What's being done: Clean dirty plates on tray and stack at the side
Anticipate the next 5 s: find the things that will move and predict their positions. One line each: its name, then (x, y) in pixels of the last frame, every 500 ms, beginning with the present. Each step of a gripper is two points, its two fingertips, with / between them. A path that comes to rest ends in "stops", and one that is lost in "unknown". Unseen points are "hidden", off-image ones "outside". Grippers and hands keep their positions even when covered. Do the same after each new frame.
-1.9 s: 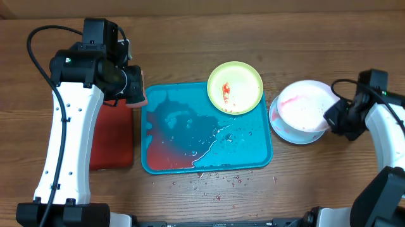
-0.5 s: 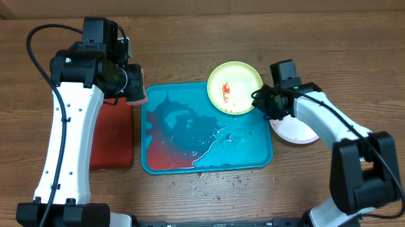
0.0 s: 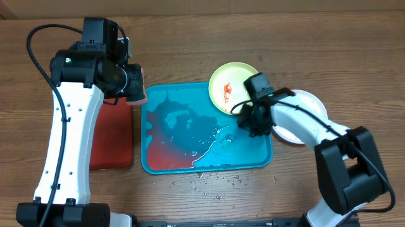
yellow plate: (236, 88) (237, 88) (233, 99) (229, 110) (227, 117) (226, 119) (225, 121) (218, 122) (202, 121) (187, 121) (181, 120)
pink and green sponge: (137, 88) (137, 88) (138, 88) (138, 87) (138, 87) (138, 87) (138, 87) (142, 92) (153, 103) (164, 115) (171, 120)
robot's left gripper: (134, 86)/(134, 86) (134, 86)/(134, 86) (135, 85)/(135, 85) (135, 87)/(135, 87) (135, 86)/(135, 86) (135, 86)/(135, 86) (135, 86)/(135, 85) (135, 86)/(135, 85) (141, 95)/(141, 95) (163, 113)/(163, 113) (165, 123)/(165, 123)
robot's right gripper: (242, 126)/(250, 130) (233, 130)/(241, 133) (248, 102)/(255, 107) (243, 116)/(248, 119) (230, 141)/(236, 142) (254, 99)/(265, 102) (253, 113)/(260, 114) (248, 123)/(250, 123) (223, 120)/(223, 120) (209, 126)/(209, 126) (209, 126)/(209, 127)

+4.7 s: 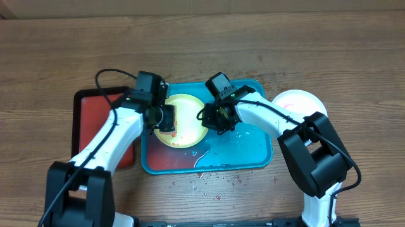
yellow plate: (181, 120) (181, 120) (180, 119) (183, 115) (186, 115) (187, 118) (184, 121) (181, 128) (182, 127) (183, 124) (181, 131)
pink and green sponge: (168, 120) (172, 121) (176, 122) (174, 117) (182, 117) (194, 115) (187, 109) (174, 119) (193, 129) (190, 108) (179, 124)
robot's left gripper: (167, 119)/(167, 119) (169, 123)/(169, 123) (187, 130)/(187, 130) (161, 119)/(161, 119) (181, 106)/(181, 106) (193, 123)/(194, 123) (181, 103)/(181, 103) (168, 124)/(169, 124) (196, 130)/(196, 130) (181, 105)/(181, 105) (172, 127)/(172, 127)

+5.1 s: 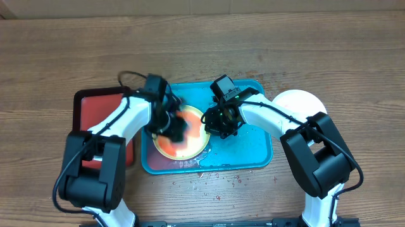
yellow plate: (181, 132) (181, 128) (181, 125) (180, 124) (180, 125) (186, 125) (204, 122) (219, 107) (221, 89) (215, 86) (215, 85)
pink and green sponge: (177, 127) (175, 120) (174, 112) (171, 109) (168, 108) (165, 106) (163, 101) (148, 93) (133, 86) stops
robot's left gripper: (183, 138)/(183, 138) (196, 123)/(196, 123) (178, 105)/(178, 105) (158, 116)/(158, 116) (153, 130)/(153, 130) (165, 91)/(165, 91) (162, 103)/(162, 103) (146, 89)/(146, 89) (128, 86)/(129, 86) stops
robot's right gripper: (210, 132)/(210, 132) (211, 130)/(211, 130) (211, 130)/(211, 130) (208, 131)/(208, 131) (207, 133)/(207, 133) (206, 128)/(209, 129) (226, 134)/(226, 134) (254, 112)/(254, 112) (251, 95)/(251, 95) (242, 93)/(242, 93) (242, 92)/(242, 92)

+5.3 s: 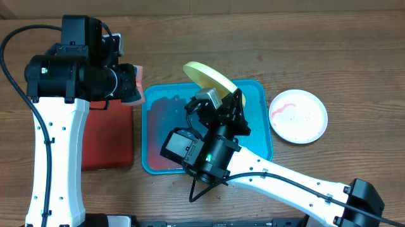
yellow plate: (215, 85) (202, 93) (191, 117) (269, 100) (300, 105) (299, 114) stops
pink and green sponge: (134, 86) (134, 86) (128, 89) (114, 109) (113, 129) (115, 132) (107, 135) (101, 138) stops
robot's left gripper: (130, 86)/(131, 86) (130, 86)/(131, 86) (125, 89)/(125, 89) (106, 104)/(107, 103) (107, 124)/(107, 124) (111, 128)/(111, 128) (101, 133)/(102, 133) (95, 129)/(125, 118) (108, 68)/(142, 62) stops
robot's right gripper: (242, 92)/(242, 92) (231, 101)/(231, 101) (225, 116)/(225, 116) (312, 102)/(312, 102) (322, 126)/(322, 126) (313, 119)/(332, 139) (318, 104)/(342, 126) (321, 102)/(348, 123) (337, 96)/(374, 113) (344, 103)/(383, 120) (325, 89)/(366, 87)

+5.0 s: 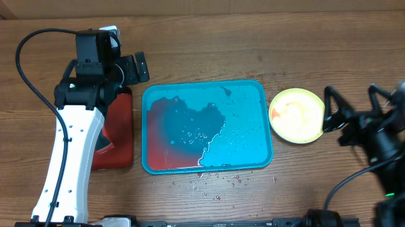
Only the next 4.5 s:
robot's left gripper: (108, 68)/(142, 62) (109, 68)/(142, 62) (108, 68)/(142, 62) (109, 69)/(142, 62) (74, 91)/(118, 84) (106, 119)/(144, 124) (121, 130)/(155, 137) stops
robot's right gripper: (325, 89)/(366, 87) (284, 127)/(317, 118) (279, 132)/(310, 124) stops

